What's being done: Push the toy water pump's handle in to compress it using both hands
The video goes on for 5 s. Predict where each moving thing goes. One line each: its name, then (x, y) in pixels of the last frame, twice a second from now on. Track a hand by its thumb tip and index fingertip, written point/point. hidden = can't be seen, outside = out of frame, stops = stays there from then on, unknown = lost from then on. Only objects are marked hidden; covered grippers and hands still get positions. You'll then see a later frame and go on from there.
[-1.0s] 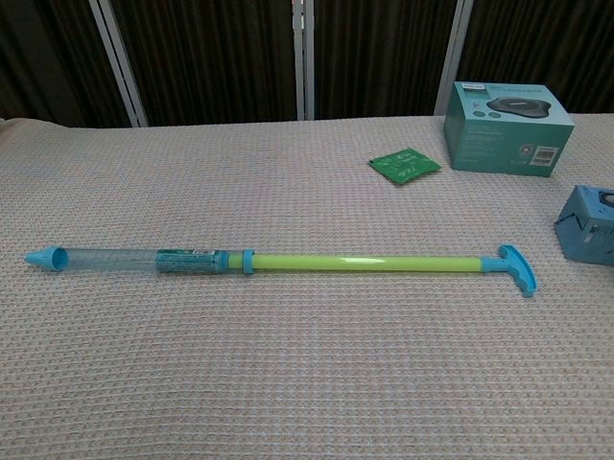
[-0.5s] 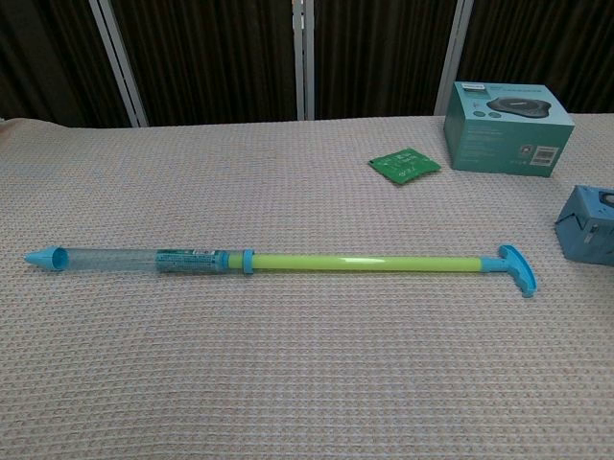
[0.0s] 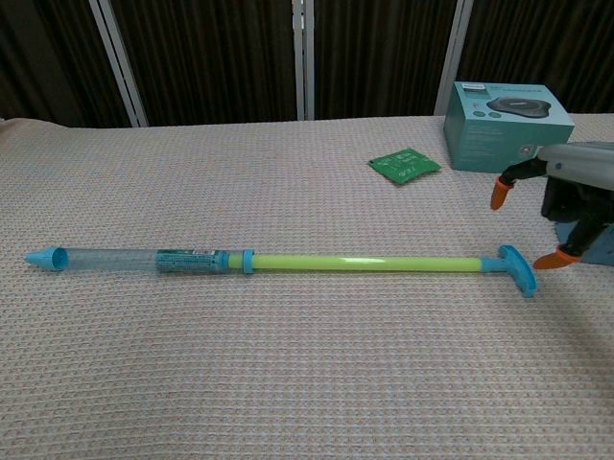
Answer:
green and blue toy water pump: (280, 262) (280, 262) (280, 262) (282, 263) (282, 263) (283, 262) (283, 262) (284, 262) (285, 260) (306, 252) (318, 248)
left robot hand: outside outside outside outside (18, 249)/(53, 185) (68, 265)/(94, 216) (98, 281)/(117, 241) (106, 284)/(123, 249) (111, 274)/(121, 249) (130, 264)/(139, 241) (173, 260)/(180, 236)
right robot hand: (535, 265)/(494, 208) (475, 264)/(461, 243) (480, 273)/(467, 254) (482, 279)/(476, 260) (483, 275)/(478, 258) (483, 272)/(478, 256) (483, 272)/(478, 256) (483, 272)/(478, 255) (485, 267)/(480, 251) (465, 264)/(468, 245) (421, 260)/(426, 243)

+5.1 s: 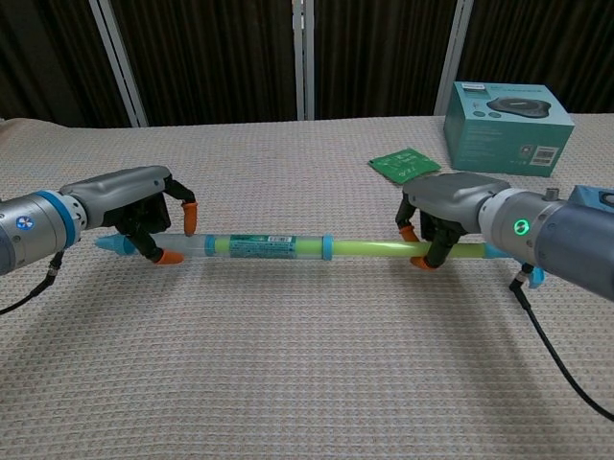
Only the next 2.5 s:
green and blue toy water pump: (319, 247) (318, 247) (314, 246) (316, 247) (319, 258) (315, 271)
left robot hand: (182, 259)/(189, 235) (214, 258)/(221, 234) (222, 257)/(229, 233) (198, 260)/(227, 190) (100, 203)/(125, 98) outside
right robot hand: (412, 260)/(416, 242) (379, 261)/(385, 242) (374, 261)/(378, 242) (398, 266)/(360, 182) (496, 212)/(447, 112) outside

